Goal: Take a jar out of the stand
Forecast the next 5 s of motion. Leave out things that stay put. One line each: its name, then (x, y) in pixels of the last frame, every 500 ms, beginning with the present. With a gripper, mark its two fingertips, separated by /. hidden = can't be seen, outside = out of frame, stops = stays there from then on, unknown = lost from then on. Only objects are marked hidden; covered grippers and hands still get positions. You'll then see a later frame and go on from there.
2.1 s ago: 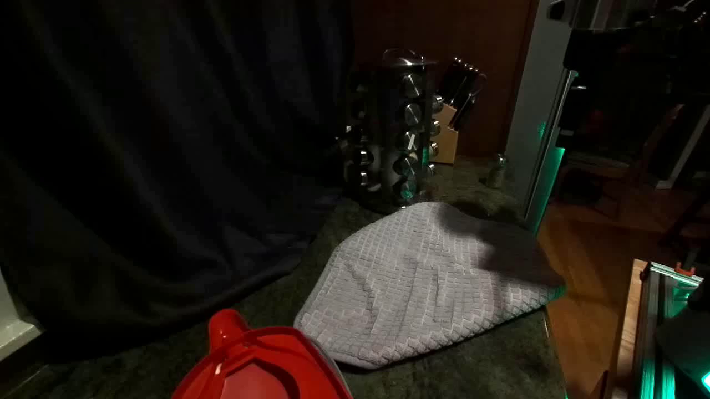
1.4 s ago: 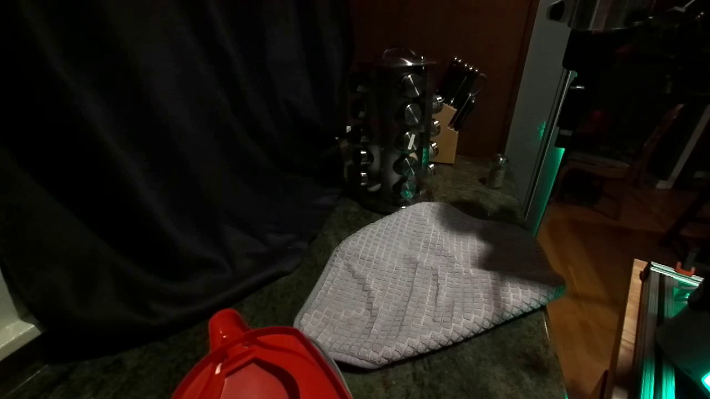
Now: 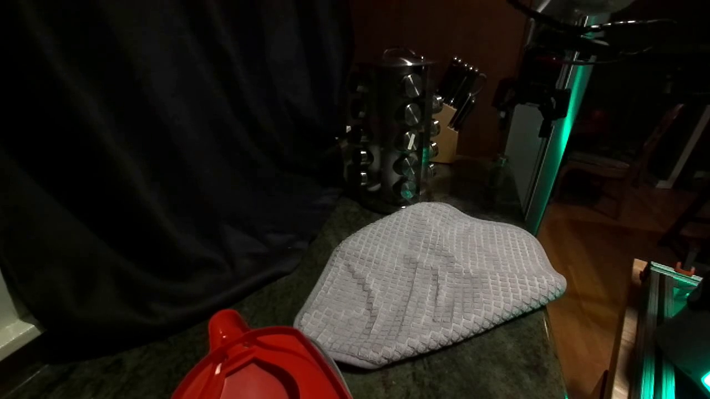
black robot gripper: (499, 129)/(543, 136) (492, 130)/(536, 138) (489, 130)/(531, 141) (465, 128)/(511, 140) (453, 129)/(496, 140) (449, 128)/(484, 139) (444, 125)/(473, 136) (440, 122)/(461, 133) (436, 120)/(455, 132) stops

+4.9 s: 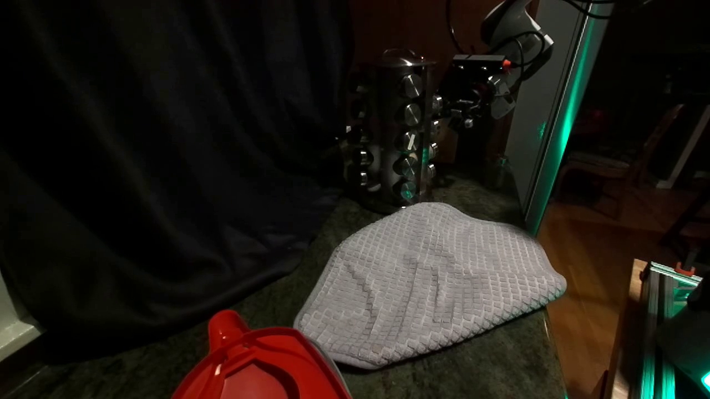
black robot gripper: (434, 120)/(450, 132) (433, 120)/(449, 132) (431, 120)/(447, 132) (430, 120)/(443, 133) (428, 119)/(441, 133) (427, 118)/(439, 131) stops

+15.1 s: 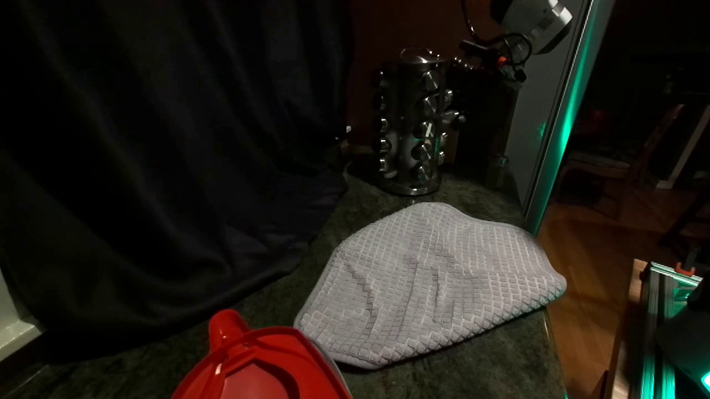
spice jar with silver lid: (446, 116) (446, 116) (448, 117) (450, 117) (450, 118) (450, 119) (449, 119) (450, 119) (451, 119) (455, 119) (462, 122)
black robot gripper: (448, 113)/(457, 122) (449, 113)/(458, 122) (450, 113)/(459, 122) (451, 114)/(462, 122) (451, 114)/(463, 122) (450, 115)/(462, 123) (449, 115)/(462, 124) (450, 115)/(462, 124) (451, 115)/(463, 124) (455, 116)/(468, 125) (462, 118)/(475, 126)

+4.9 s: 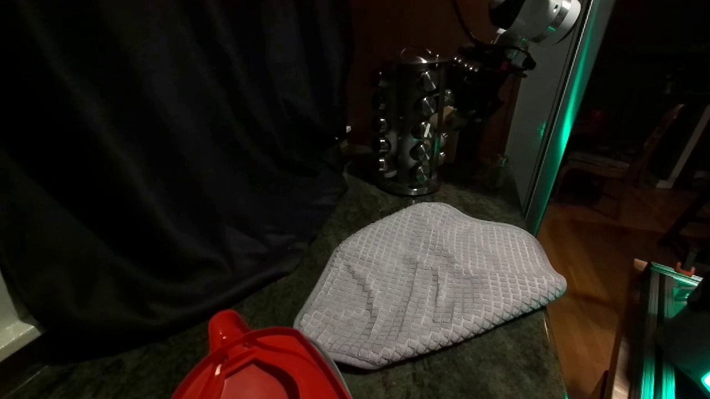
spice jar with silver lid: (460, 121) (471, 128) (478, 140) (476, 150) (472, 159) (470, 163) (469, 165) (470, 171) (468, 177) hidden hidden
black robot gripper: (460, 117)/(474, 125) (471, 125)/(485, 131) (477, 134)/(493, 141) (473, 143)/(488, 151) (469, 151)/(484, 158) (466, 155)/(482, 162) (465, 158)/(482, 164) (465, 163)/(481, 169) (462, 171)/(479, 177) (459, 176)/(475, 181) (456, 178)/(473, 184)

